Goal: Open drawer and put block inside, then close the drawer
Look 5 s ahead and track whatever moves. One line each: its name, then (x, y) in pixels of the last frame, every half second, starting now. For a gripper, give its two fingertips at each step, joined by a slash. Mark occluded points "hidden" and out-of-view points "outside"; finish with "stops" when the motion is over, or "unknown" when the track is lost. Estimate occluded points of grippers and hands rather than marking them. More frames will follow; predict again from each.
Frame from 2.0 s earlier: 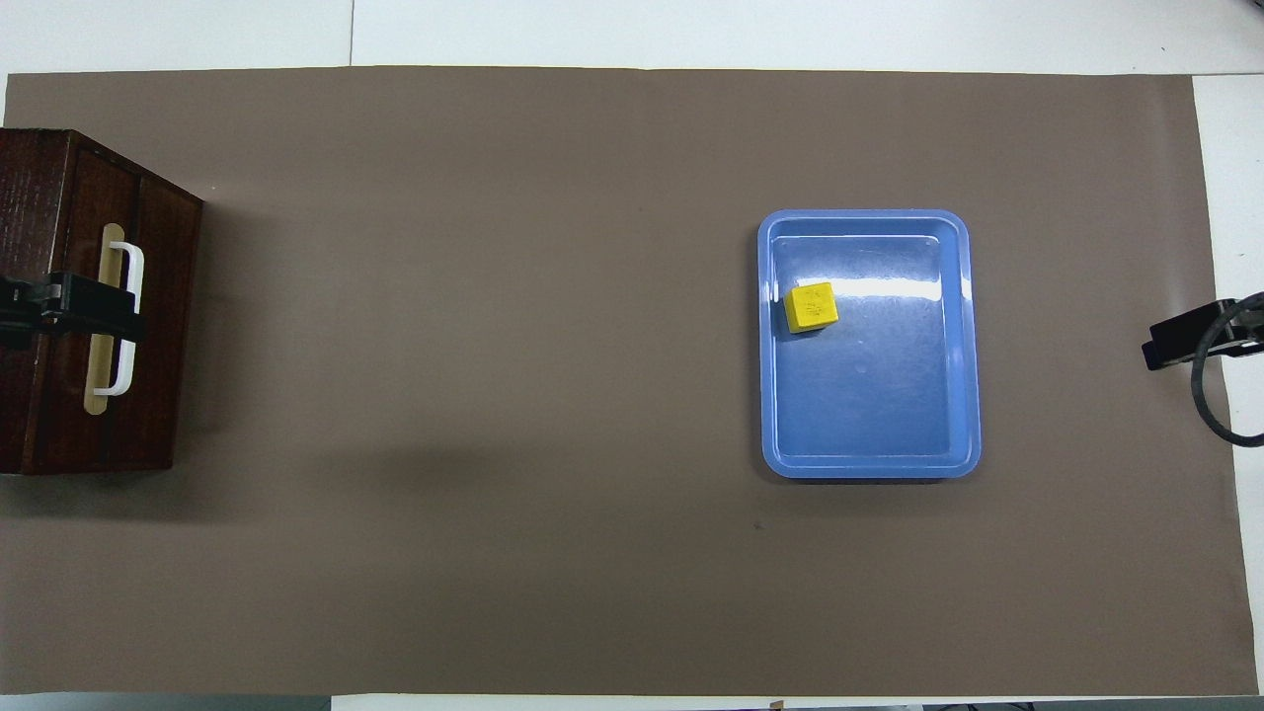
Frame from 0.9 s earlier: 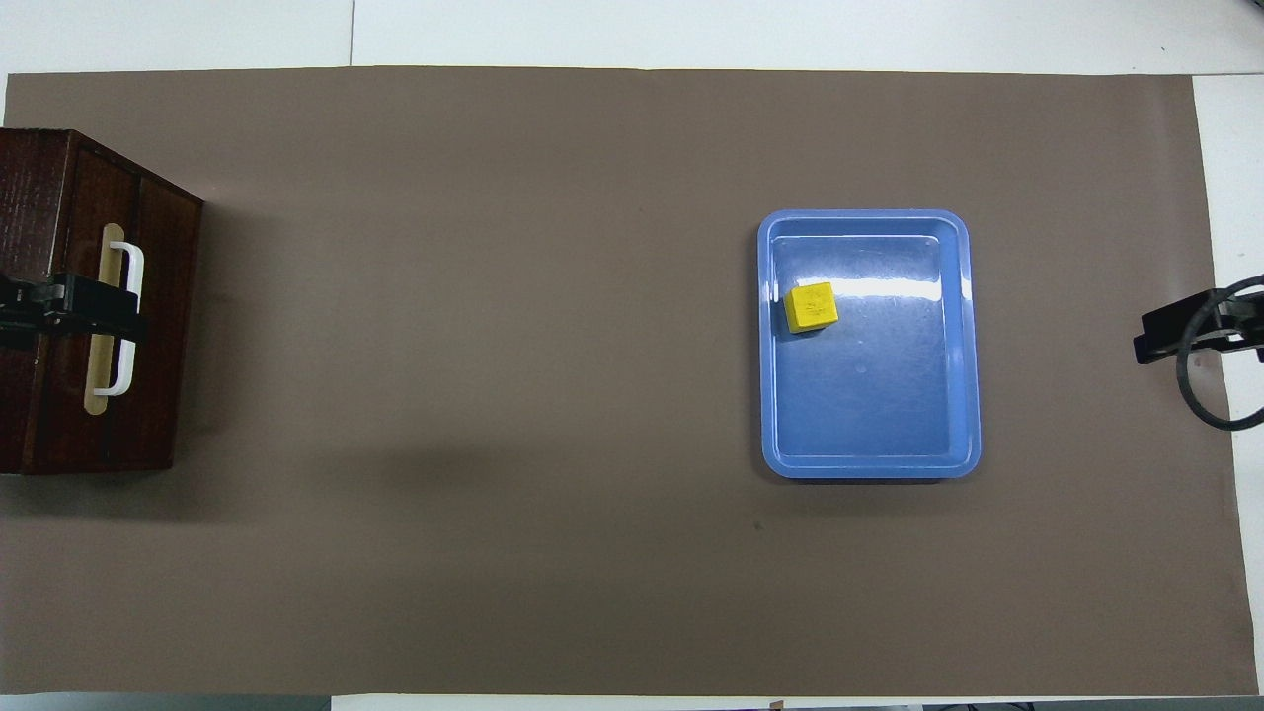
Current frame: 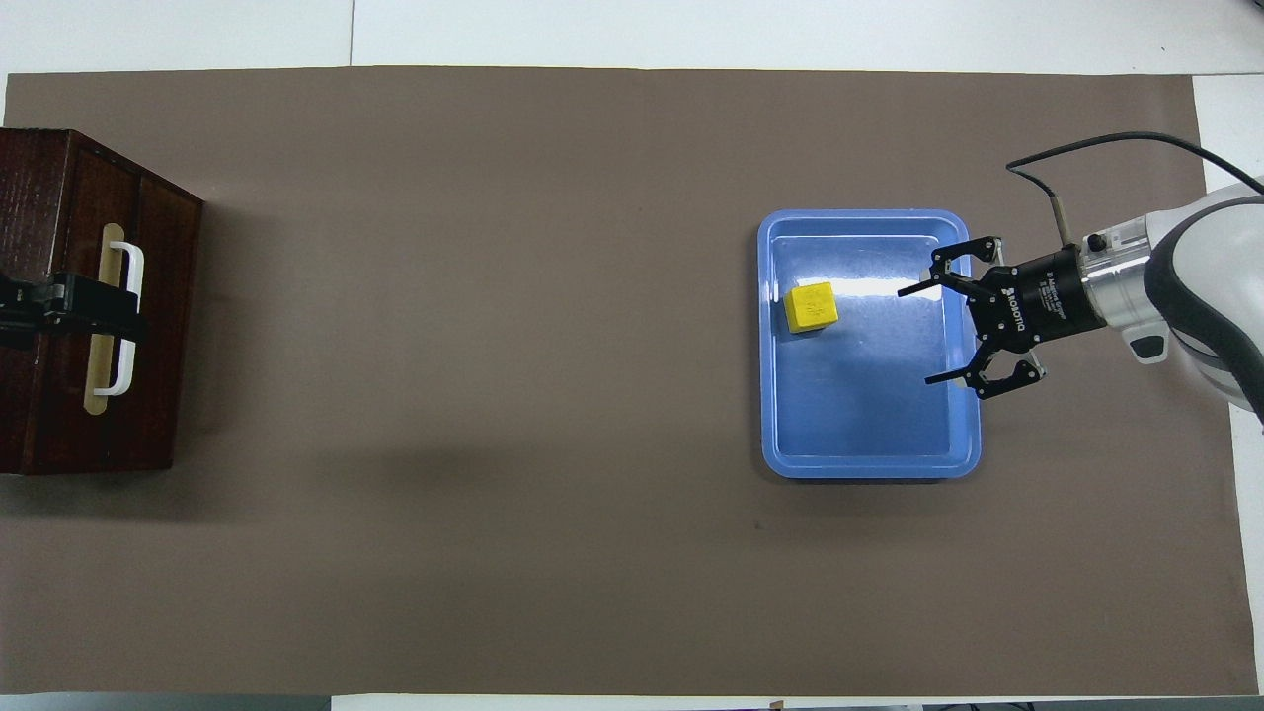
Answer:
yellow block: (810, 306) (810, 306) (810, 306) (810, 306) (810, 306) (810, 306) (810, 306) (812, 302) (822, 267) (789, 240) (708, 255)
robot's left gripper: (137, 325)/(29, 332) (137, 325)/(29, 332) (137, 325)/(29, 332) (137, 325)/(29, 332) (137, 324)/(29, 331) (185, 319)/(71, 308) (216, 320)/(114, 300) (186, 315)/(90, 293) (203, 324)/(112, 302) (212, 322)/(123, 299) (237, 319)/(151, 294)
robot's right gripper: (924, 376)/(898, 298) (884, 360)/(862, 289) (866, 342)/(844, 275) (851, 323)/(832, 256) (829, 329)/(810, 262) (827, 337)/(807, 271) (827, 336)/(807, 272) (817, 323)/(806, 285) (826, 288)/(816, 246) (775, 265)/(767, 211) (705, 284)/(695, 228)

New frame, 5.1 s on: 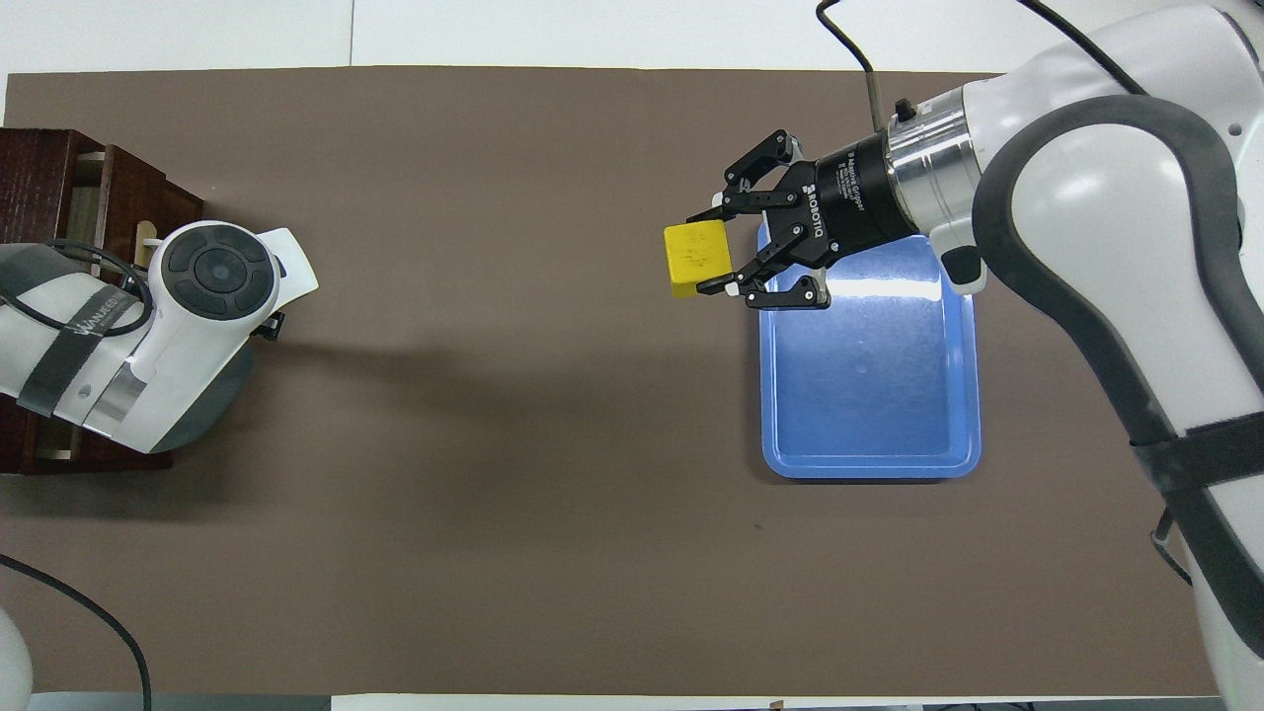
yellow block: (697, 257) (691, 259) (691, 259) (691, 259) (691, 259) (691, 259) (681, 263) (602, 273) (576, 278) (561, 282) (561, 282)
wooden drawer with white handle: (81, 310) (104, 308) (119, 308) (123, 308) stops
robot's left gripper: (242, 320)/(156, 294) (274, 325)/(192, 295) (295, 328)/(216, 296) (311, 331)/(234, 296) (310, 330)/(233, 295) (344, 297)/(253, 273) (426, 251)/(347, 300) (478, 191)/(455, 285) (498, 214)/(505, 308) (530, 241)/(541, 335) (533, 243)/(544, 335)
robot's right gripper: (701, 286)/(692, 230) (696, 288)/(687, 232) (696, 288)/(687, 232) (696, 288)/(687, 232) (696, 288)/(687, 232) (696, 288)/(687, 232) (670, 297)/(660, 241) (598, 303)/(591, 246) (585, 306)/(580, 249) (562, 314)/(557, 257) (562, 314)/(557, 257)

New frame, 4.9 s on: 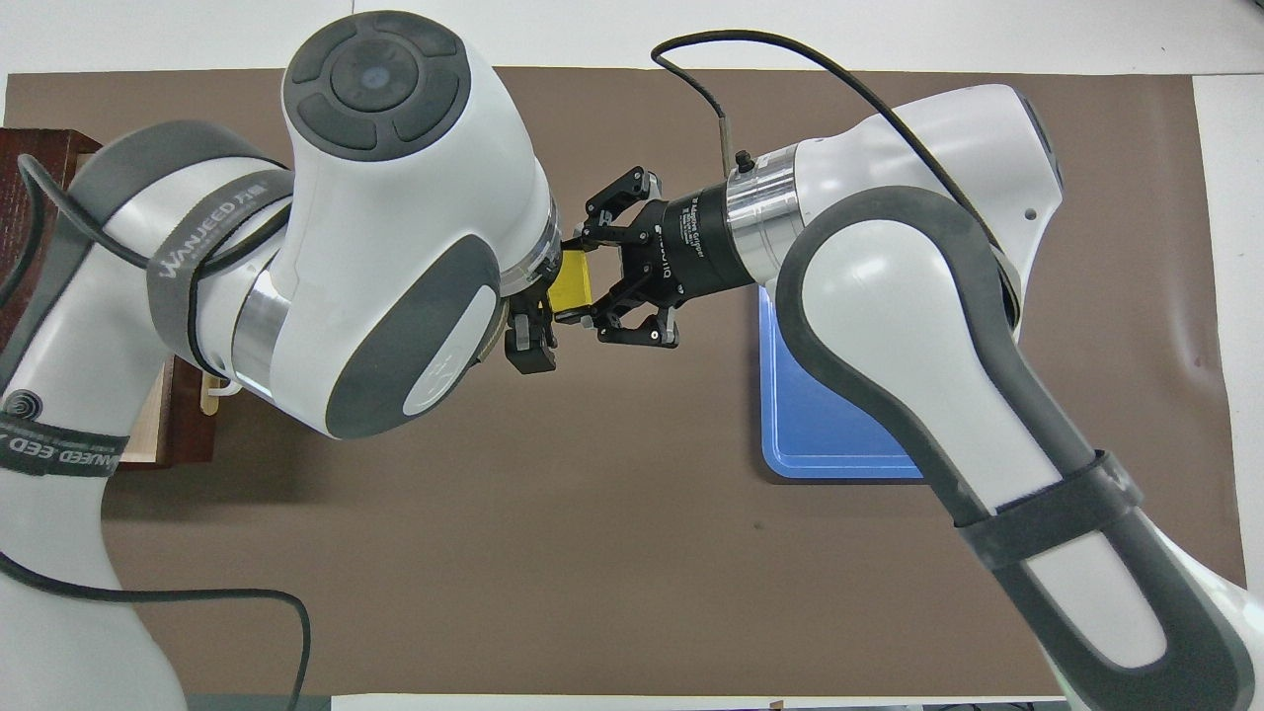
yellow block: (561, 282) (561, 282) (561, 282) (556, 279) (524, 265) (388, 226) (188, 207) (127, 222) (112, 250) (114, 274) (131, 288)
robot's left gripper: (533, 242)/(544, 336) (537, 261)/(544, 321) (538, 264)/(544, 318) (535, 260)/(541, 314) (510, 245)/(515, 300) (370, 200)/(370, 252) (185, 186)/(175, 237) (125, 201)/(115, 250) (96, 226)/(90, 274) (114, 252)/(108, 299) (133, 269)/(125, 314)
robot's right gripper: (562, 314)/(557, 257) (563, 314)/(558, 257) (563, 313)/(558, 256) (572, 330)/(568, 232) (708, 263)/(706, 166) (904, 278)/(859, 192) (1029, 296)/(941, 258) (1178, 292)/(1074, 292) (1259, 371)/(1141, 381) (1232, 359)/(1120, 368) (1238, 353)/(1124, 361)

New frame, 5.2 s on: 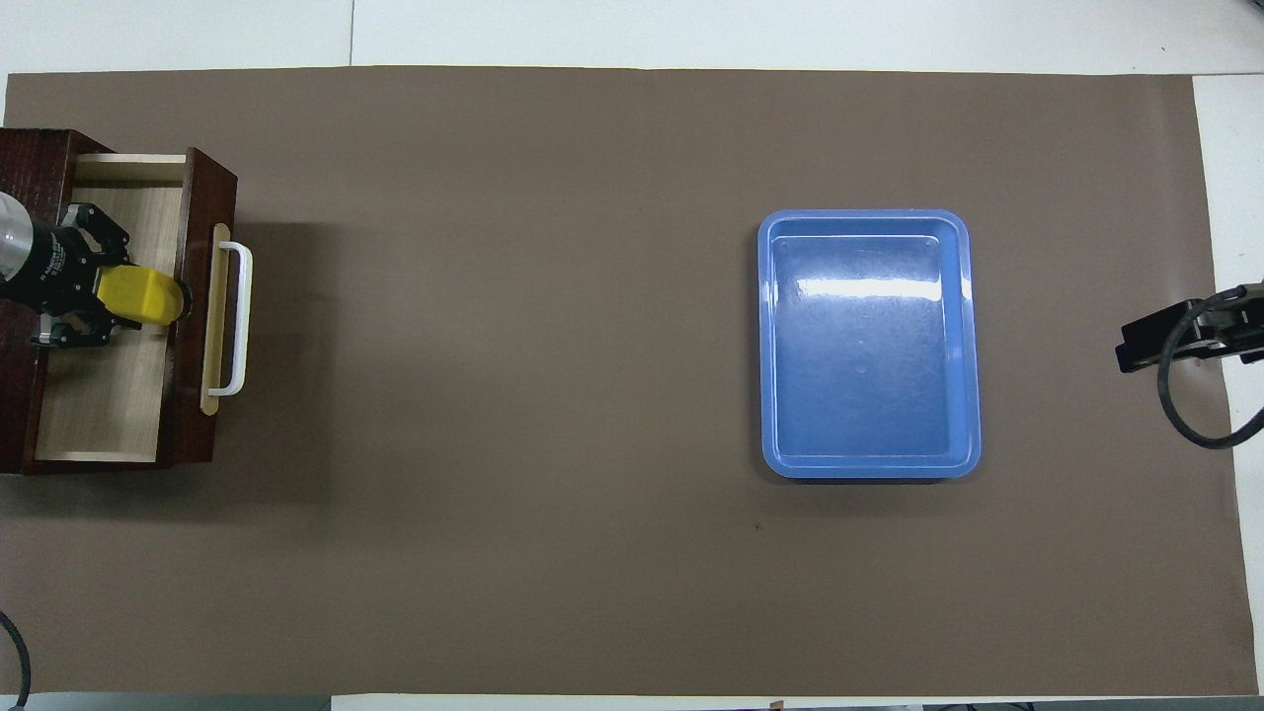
yellow block: (138, 294) (144, 301) (146, 311) (146, 316) (145, 320) (144, 322) (144, 322) (144, 322) (144, 322) hidden hidden
wooden drawer with white handle: (132, 308) (132, 308) (132, 308) (132, 308) (132, 308) (132, 308) (132, 308) (132, 308) (132, 308) (104, 309) (71, 310)
robot's left gripper: (137, 273)/(128, 318) (148, 278)/(140, 323) (153, 290)/(145, 334) (149, 295)/(143, 339) (145, 279)/(133, 355) (111, 253)/(99, 337) (155, 222)/(148, 313) (227, 249)/(220, 330) (213, 252)/(209, 331) (174, 254)/(165, 333) (98, 261)/(84, 341)

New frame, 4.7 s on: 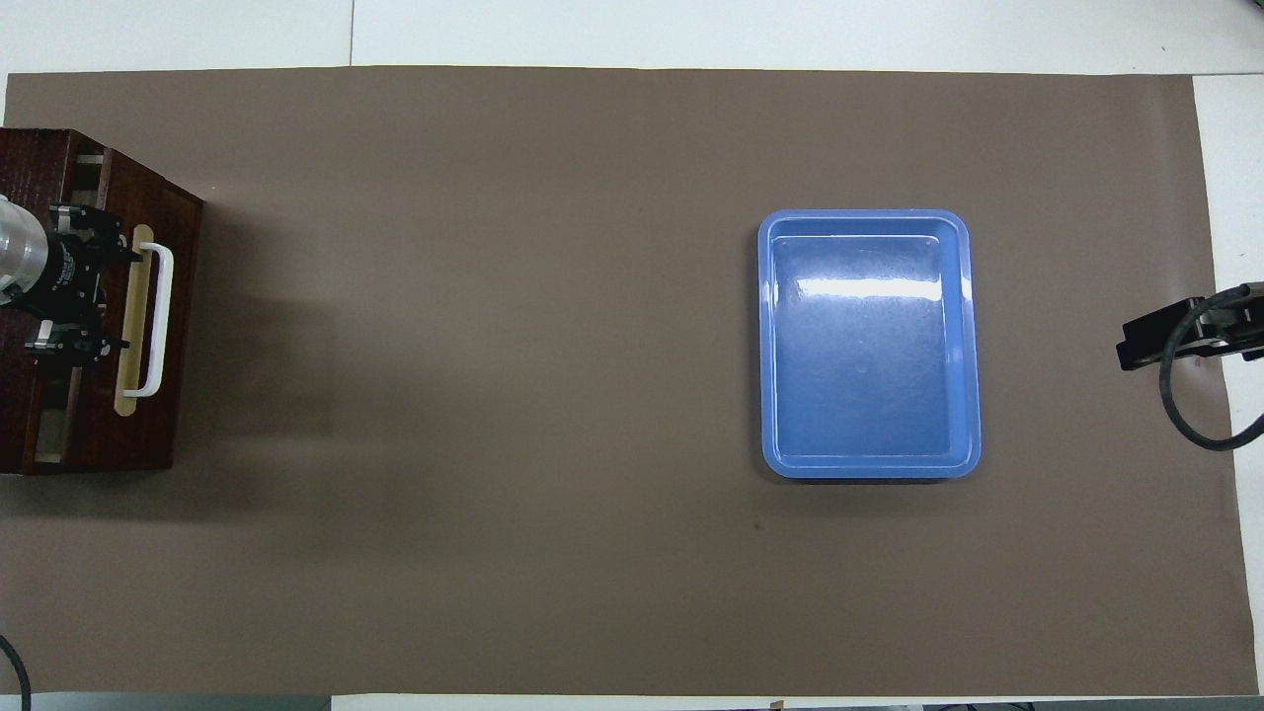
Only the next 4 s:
robot's left gripper: (132, 257)/(121, 336) (94, 262)/(80, 342) (78, 246)/(48, 328) (83, 253)/(5, 318) (92, 292)/outside (154, 304)/(52, 316) (150, 302)/(46, 313) (182, 316)/(77, 321) (189, 326)/(86, 329)

